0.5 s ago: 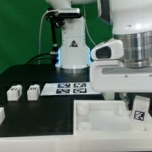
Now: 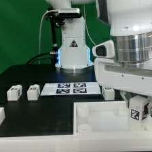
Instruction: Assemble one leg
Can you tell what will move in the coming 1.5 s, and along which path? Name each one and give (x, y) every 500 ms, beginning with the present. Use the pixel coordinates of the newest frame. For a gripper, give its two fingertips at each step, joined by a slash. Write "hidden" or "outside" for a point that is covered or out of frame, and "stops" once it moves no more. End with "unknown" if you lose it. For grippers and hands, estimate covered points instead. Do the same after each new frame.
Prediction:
white square tabletop: (111, 119) (111, 118) (111, 115) (110, 119)
gripper: (135, 109)/(147, 112) (139, 109)/(144, 115) (143, 109)/(143, 116) (147, 102)/(149, 115)

